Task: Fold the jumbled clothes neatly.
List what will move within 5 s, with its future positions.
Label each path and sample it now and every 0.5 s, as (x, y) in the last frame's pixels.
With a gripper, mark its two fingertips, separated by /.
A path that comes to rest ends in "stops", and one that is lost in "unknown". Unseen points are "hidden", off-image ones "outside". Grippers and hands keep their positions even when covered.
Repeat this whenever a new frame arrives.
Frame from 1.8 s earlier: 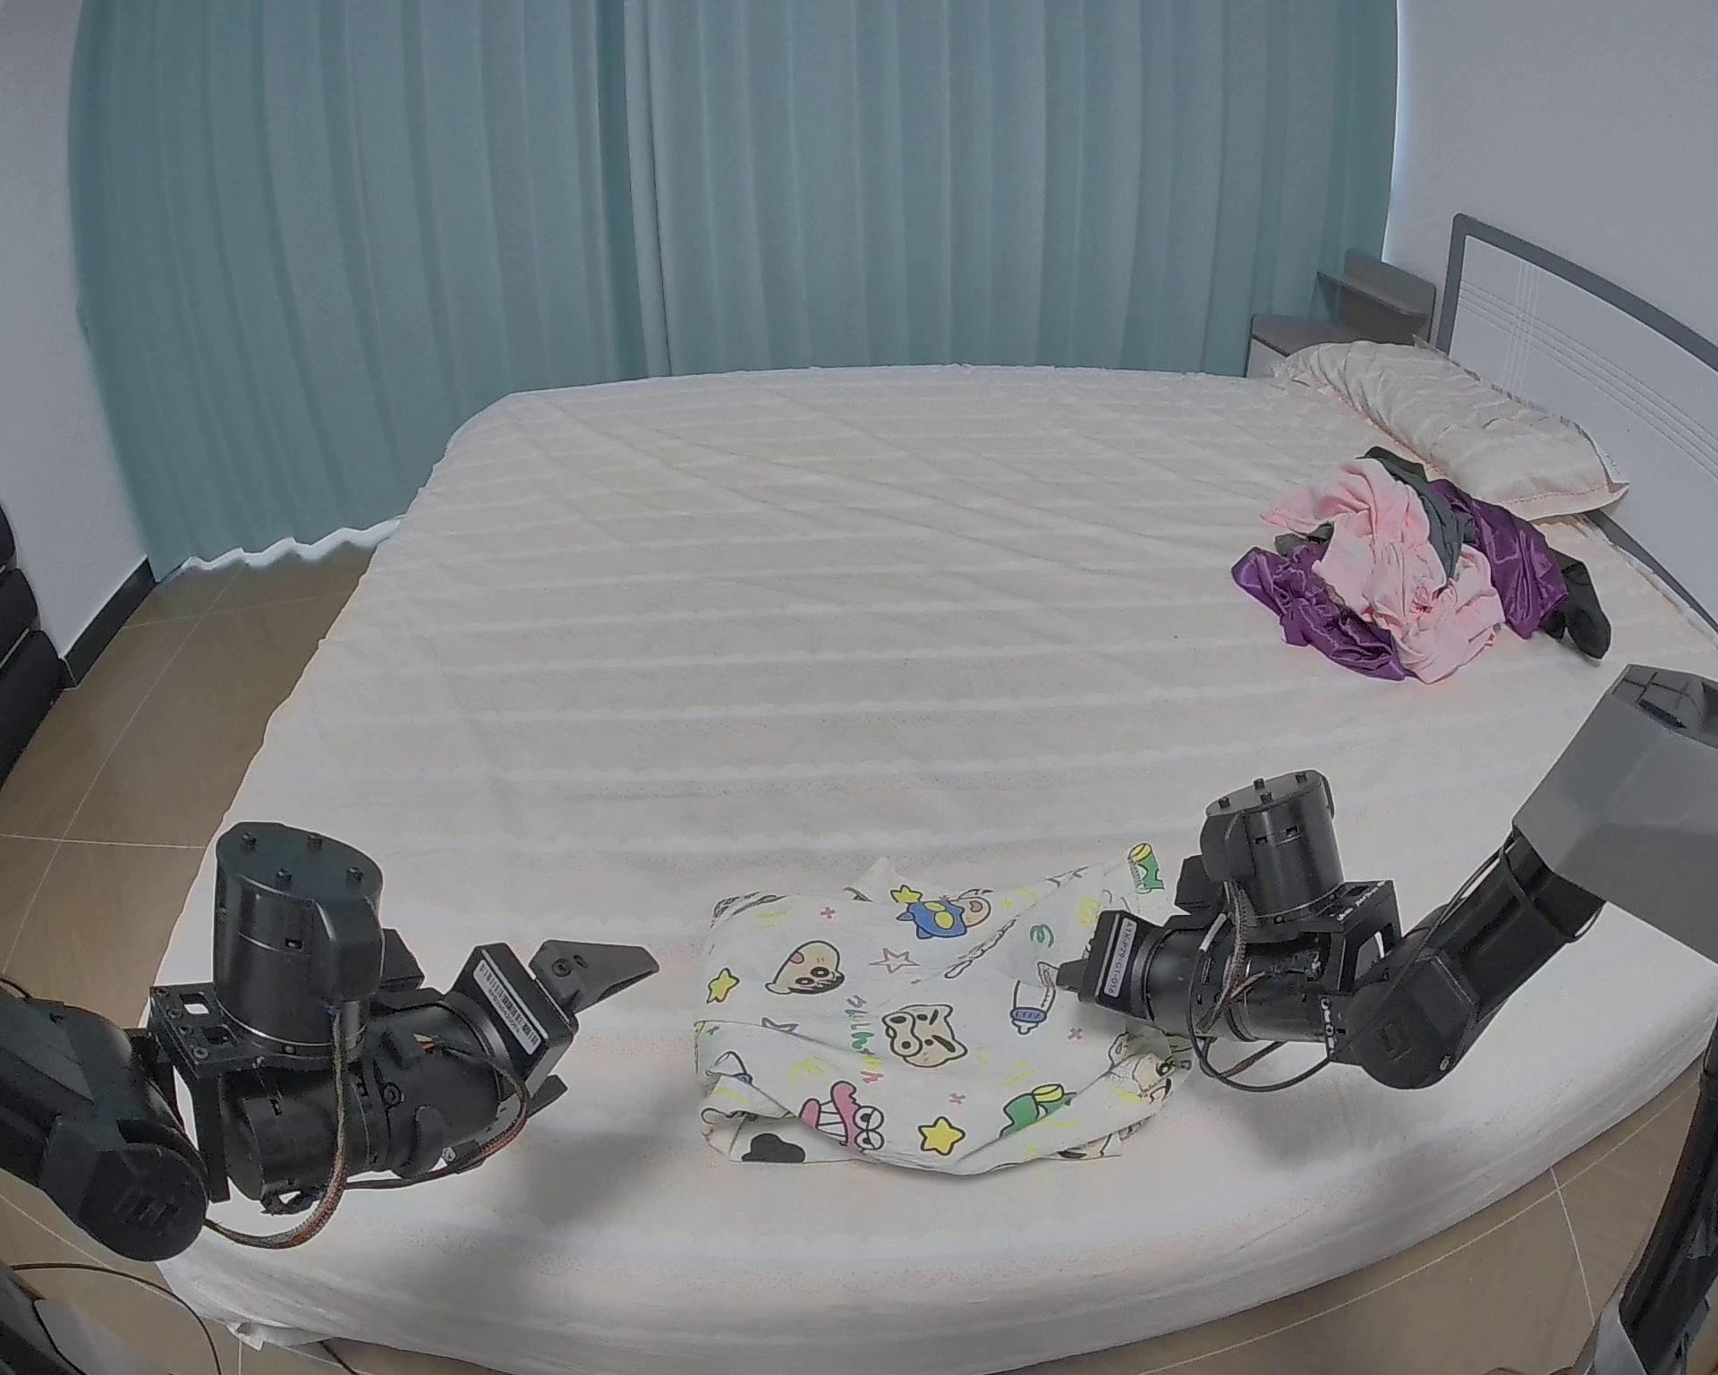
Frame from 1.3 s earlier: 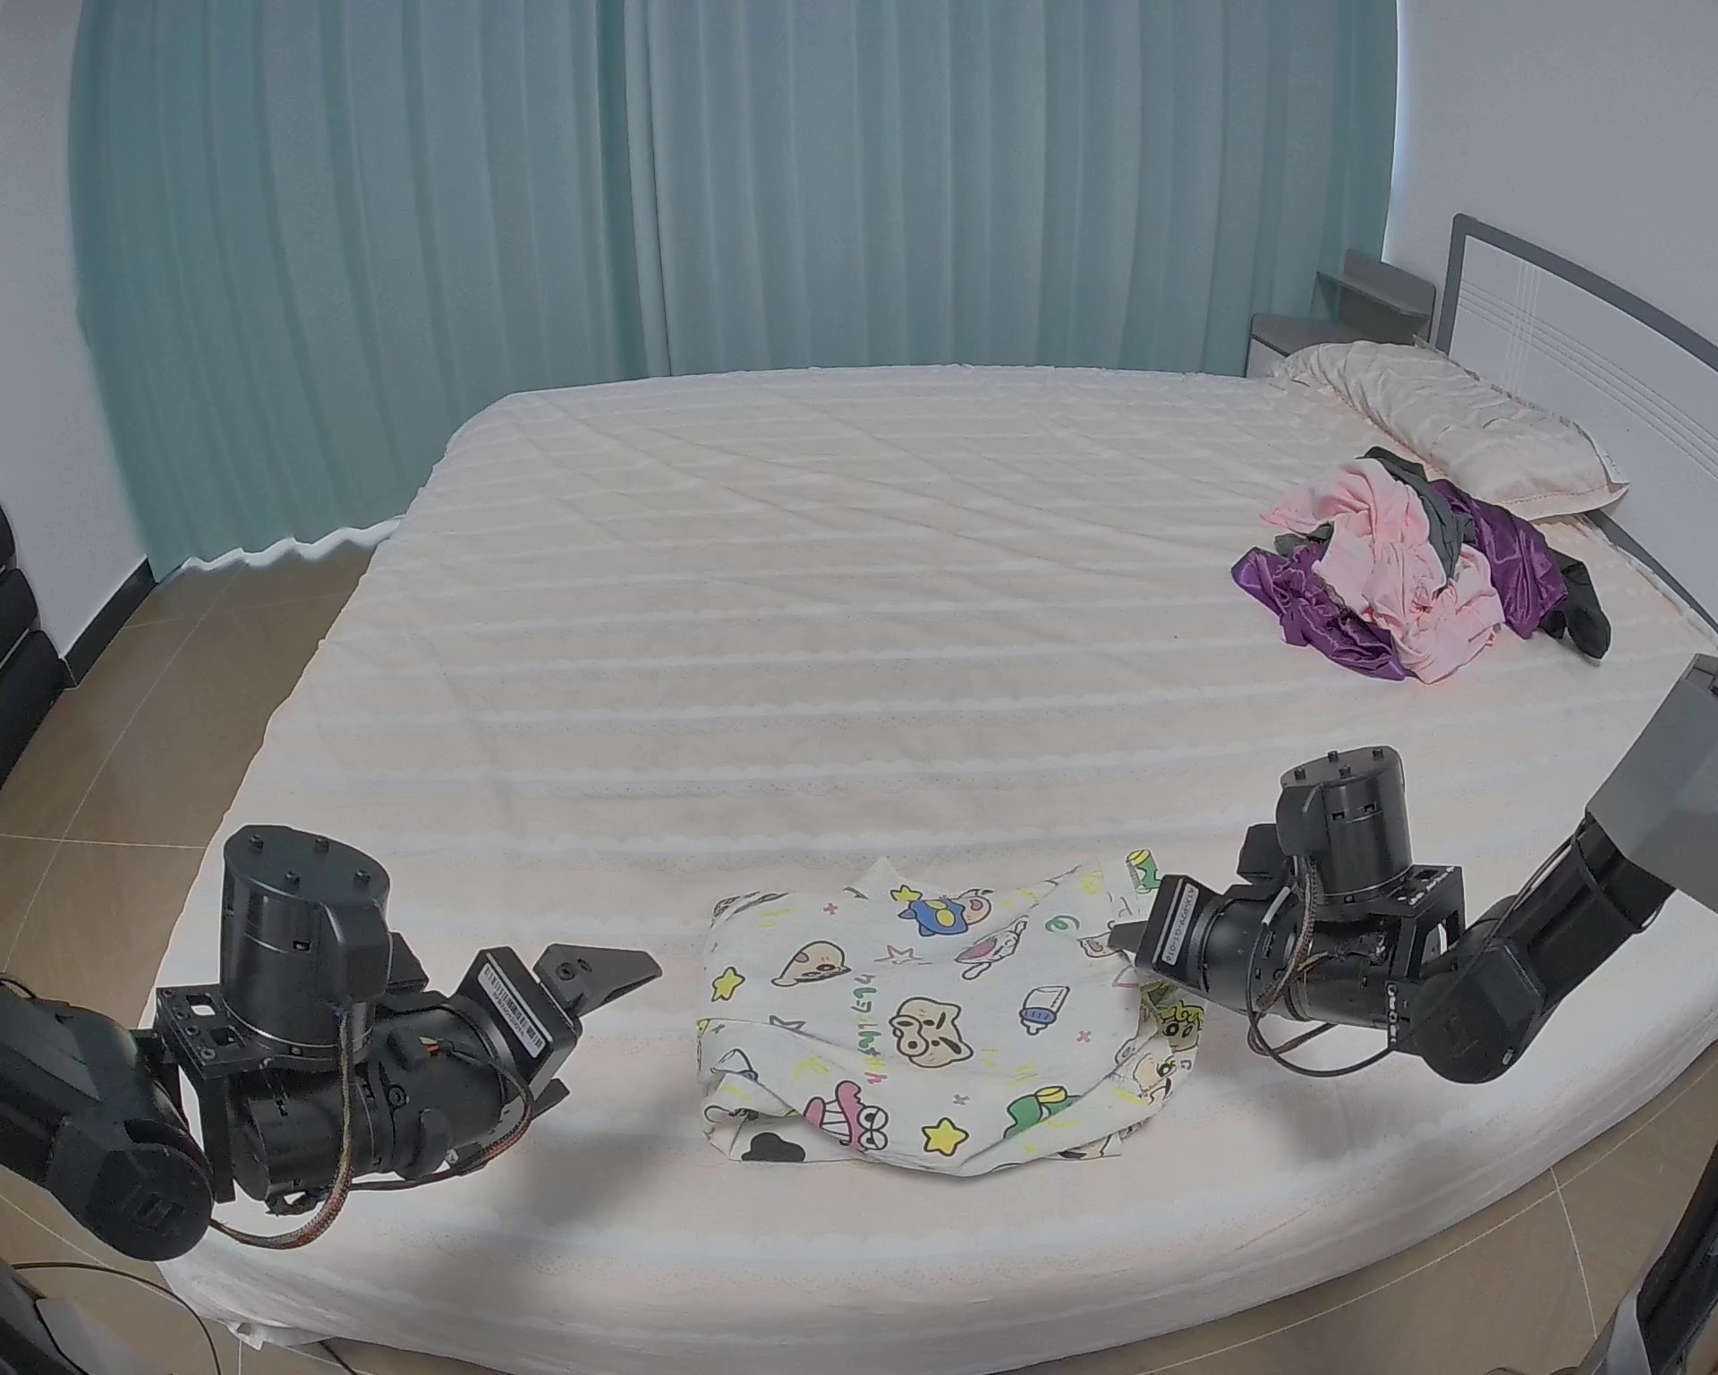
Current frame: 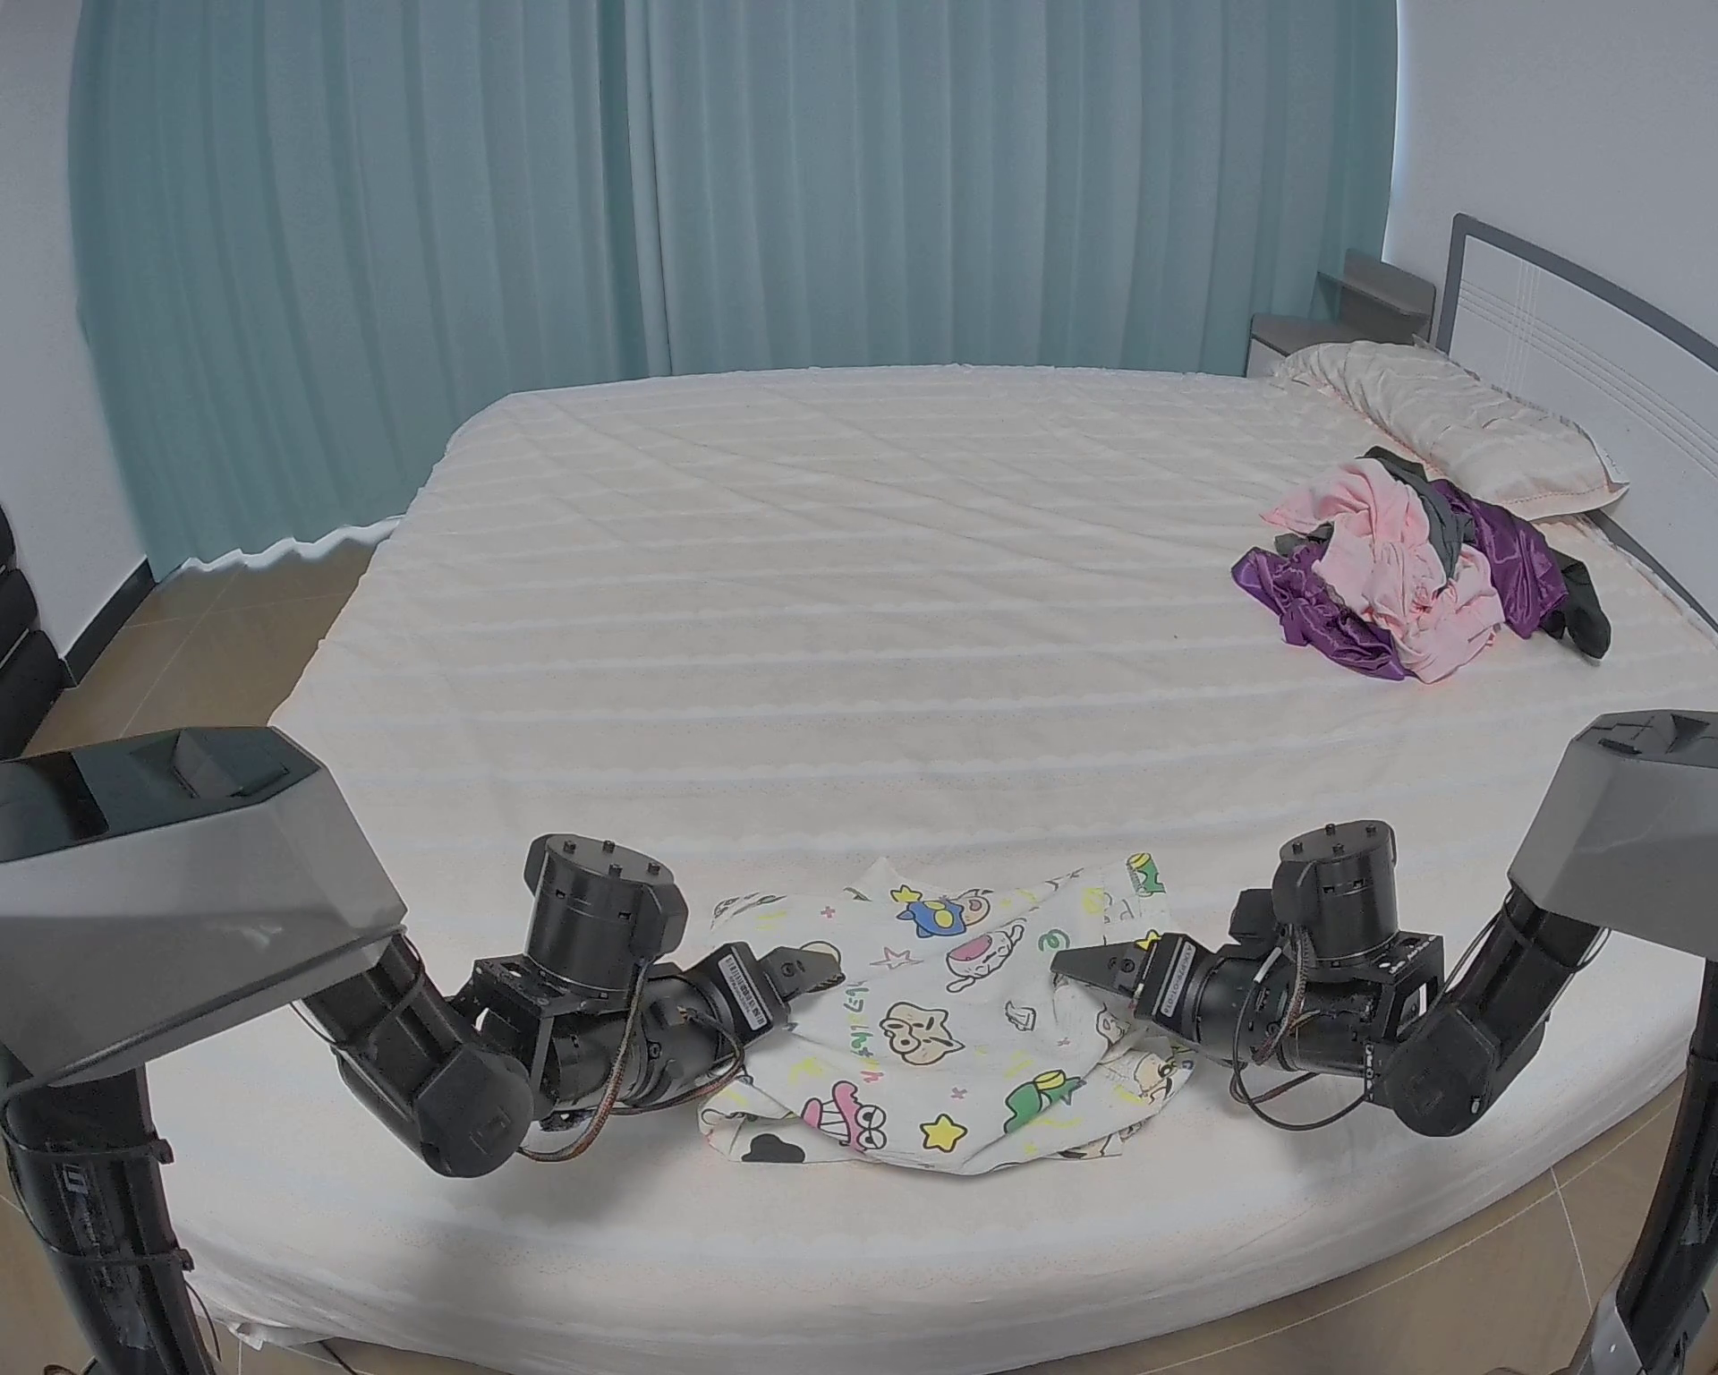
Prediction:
robot's left gripper: (724, 1036)/(830, 970) (745, 1048)/(835, 993) (783, 1026)/(791, 1020) (792, 1002)/(800, 996) (800, 992)/(808, 985) (806, 975)/(814, 968) (809, 973)/(816, 966) (810, 977)/(817, 970) (734, 1044)/(817, 963) (702, 986)/(780, 871) (757, 1018)/(841, 903)
robot's right gripper: (1059, 963)/(1145, 1013) (1033, 987)/(1105, 1030) (1065, 1006)/(1070, 1010) (1072, 989)/(1077, 994) (1089, 964)/(1094, 970) (1099, 953)/(1104, 958) (1108, 942)/(1112, 948) (1107, 937)/(1111, 942) (1091, 924)/(1157, 991) (1113, 849)/(1182, 923) (1081, 815)/(1152, 891)

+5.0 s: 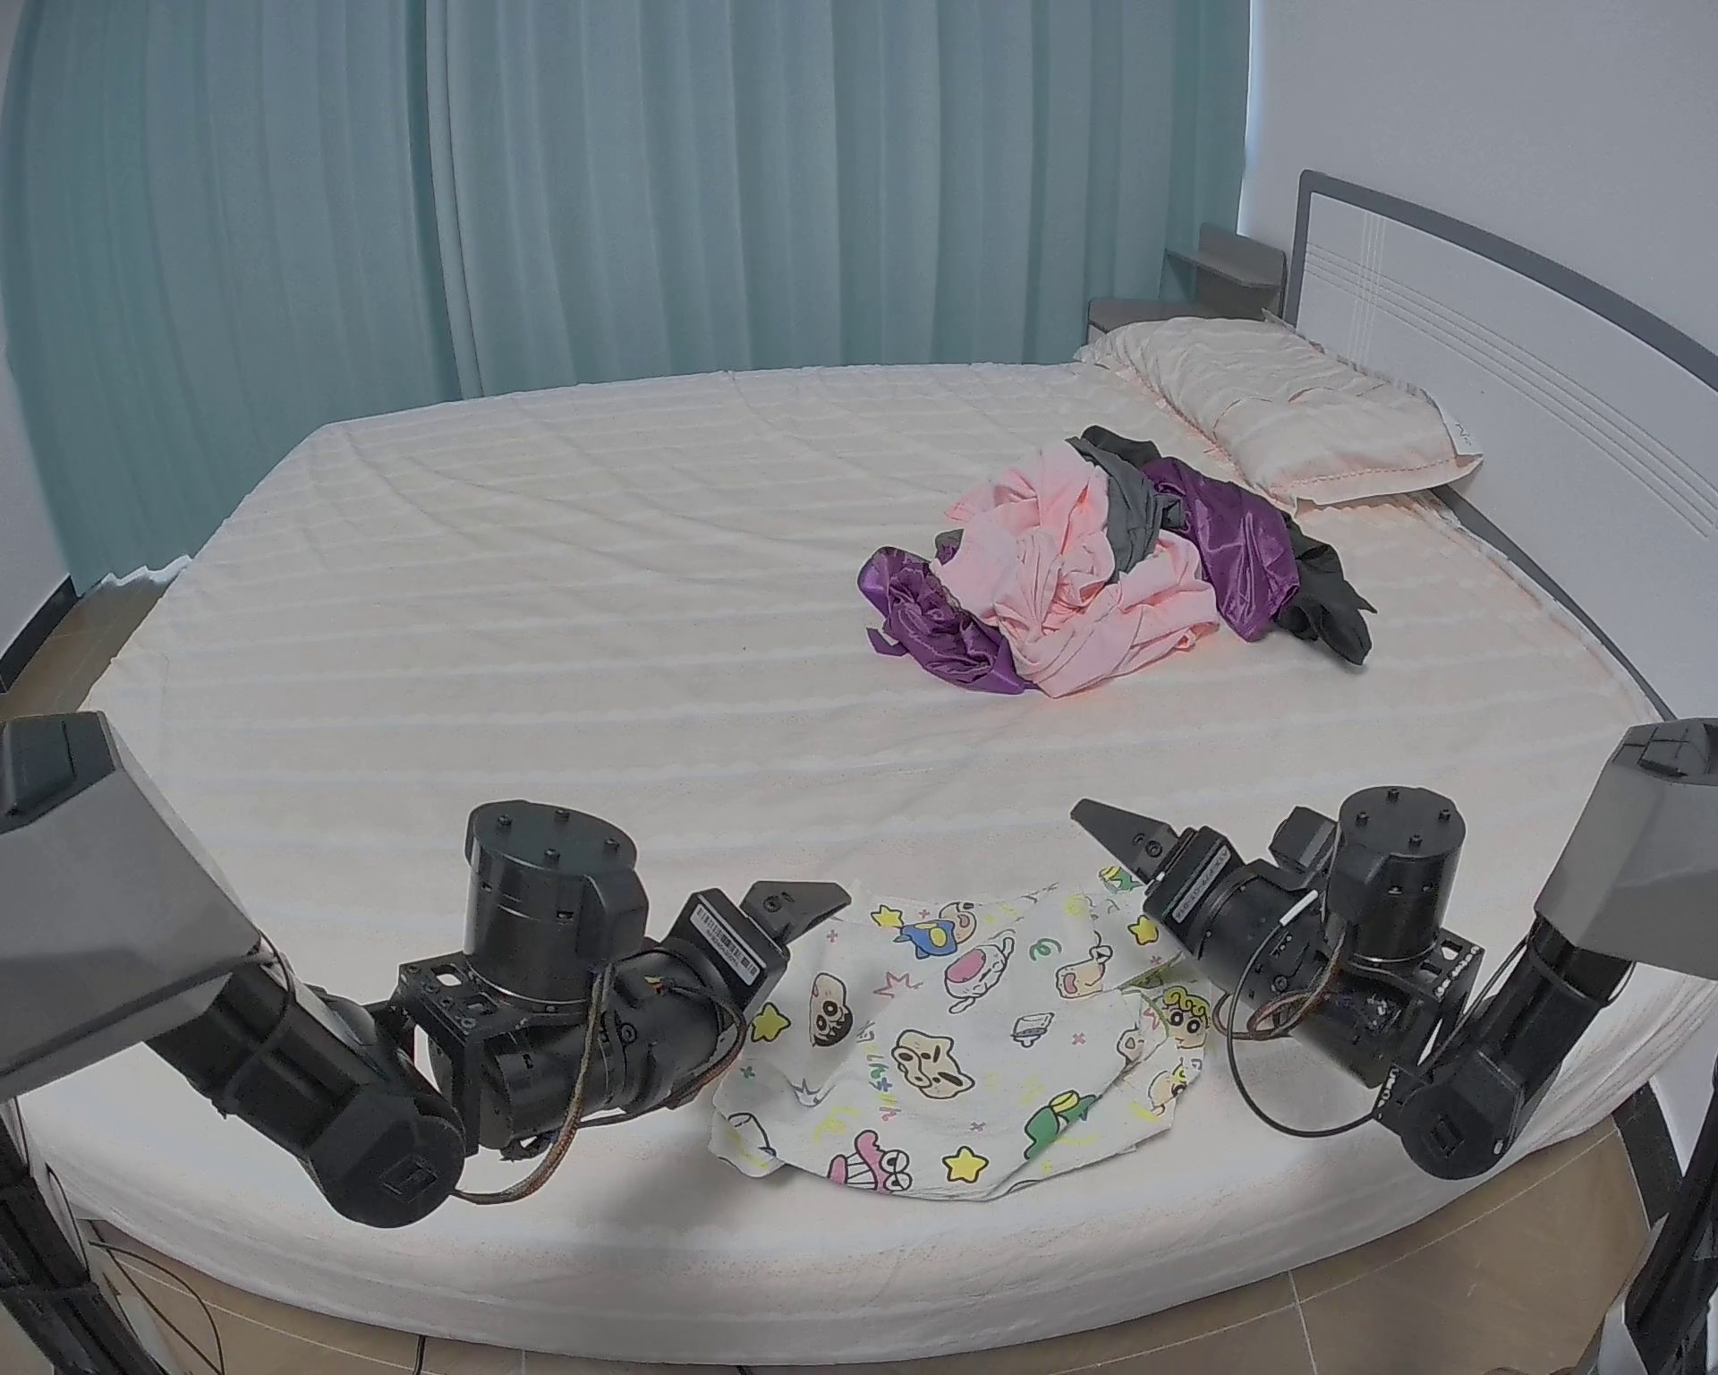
robot's left gripper: (757, 1018)/(841, 903) (695, 957)/(785, 850) (764, 1006)/(852, 896) (757, 1106)/(859, 1017) (753, 1061)/(853, 961) (651, 924)/(752, 813) (388, 870)/(493, 774) (212, 922)/(310, 853) (110, 995)/(196, 947) (42, 1093)/(124, 1074) outside/(86, 1119)
robot's right gripper: (1081, 815)/(1152, 891) (1012, 947)/(1094, 1009) (1013, 957)/(1095, 1018) (1022, 955)/(1102, 1017) (1050, 907)/(1129, 971) (1150, 848)/(1236, 902) (1334, 875)/(1418, 913) (1458, 941)/(1538, 965) (1553, 1061)/(1629, 1053) (1627, 1087)/(1697, 1082) (1670, 1098)/outside

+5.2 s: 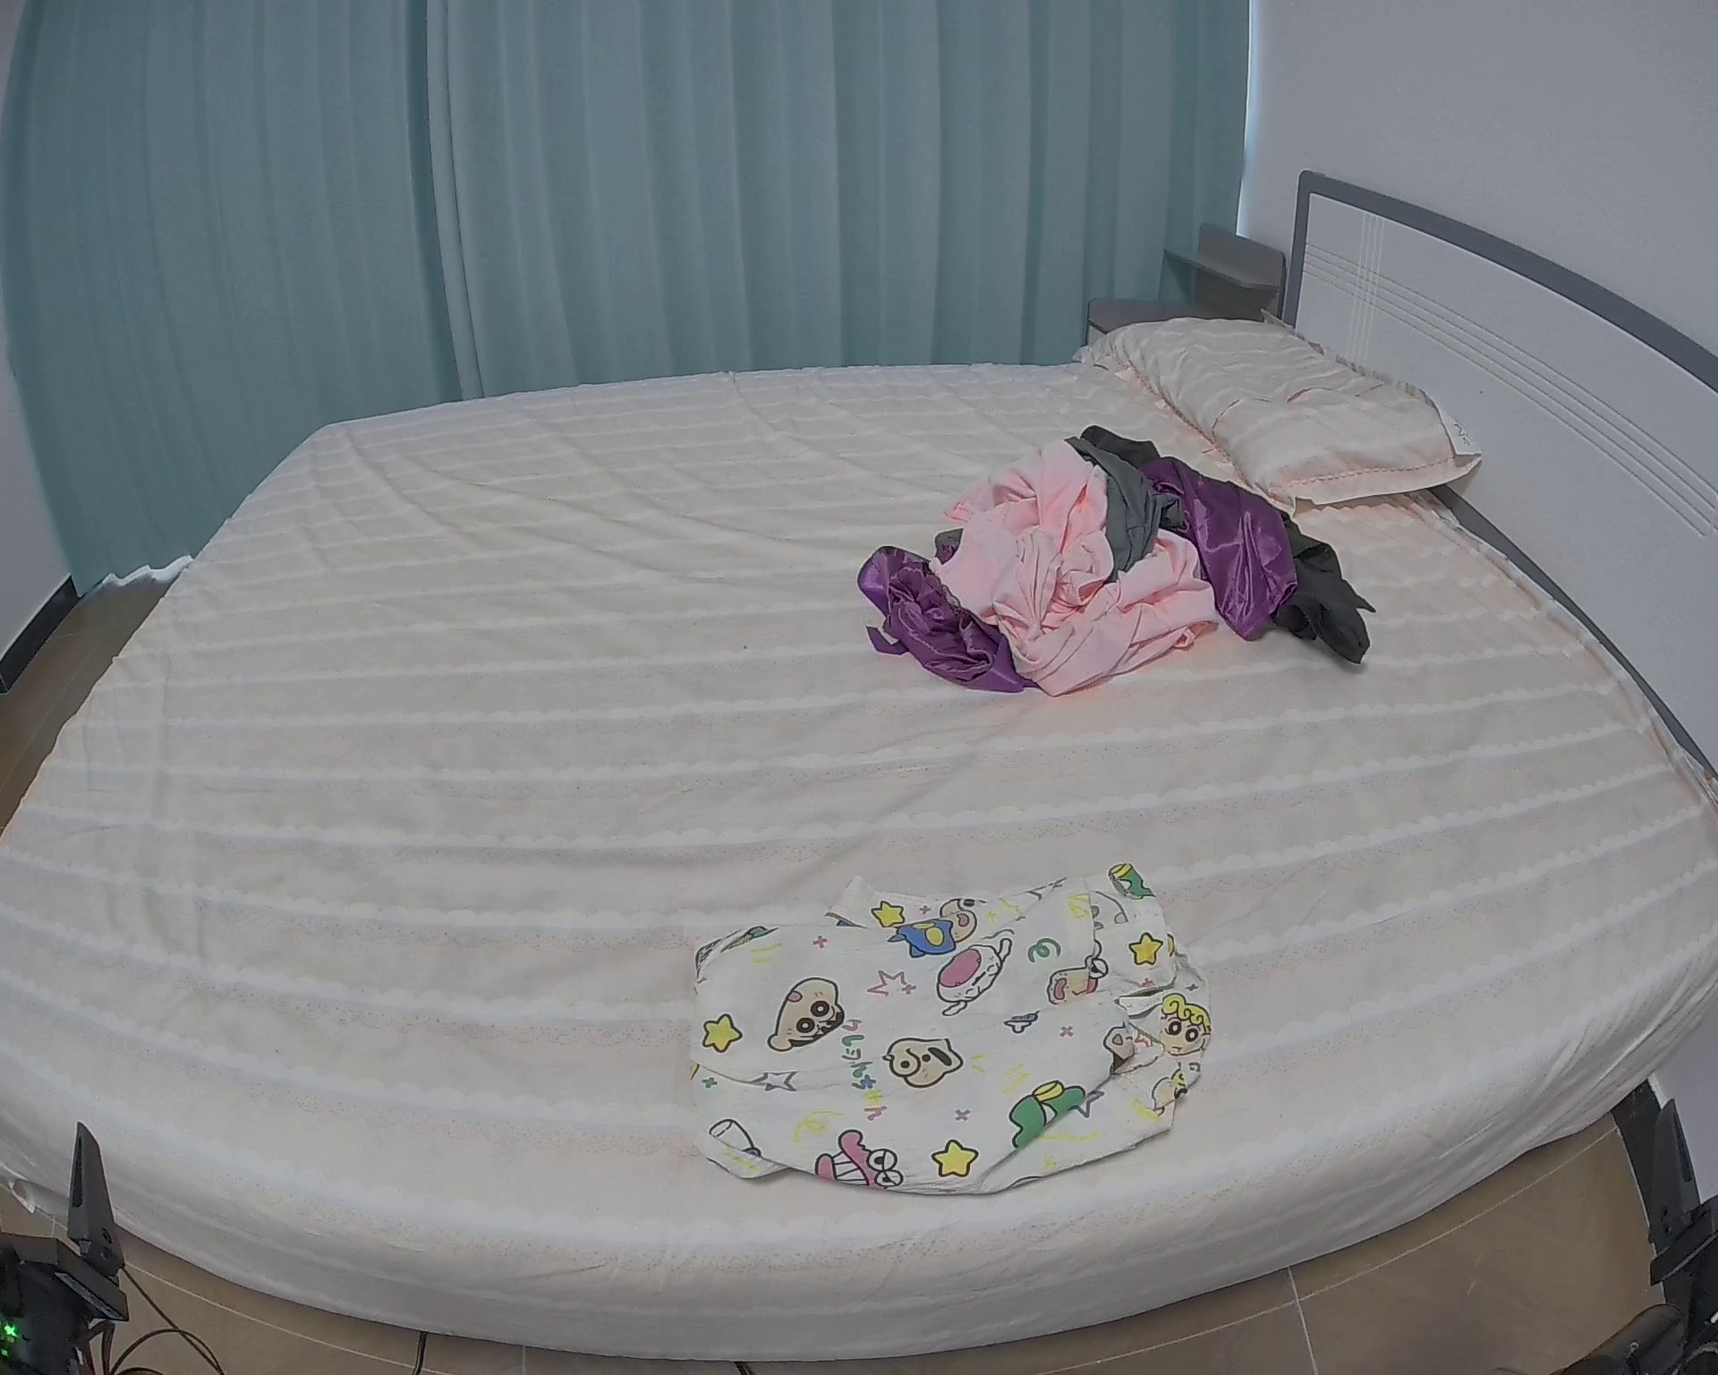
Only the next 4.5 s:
robot's left gripper: outside/(86, 1132) (7, 1128)/(111, 1144) (75, 1132)/(189, 1198) (97, 1139)/(216, 1225) (35, 1124)/(150, 1167) (85, 1147)/(206, 1213) stops
robot's right gripper: (1669, 1103)/outside (1659, 1113)/outside (1610, 1162)/(1702, 1099) stops

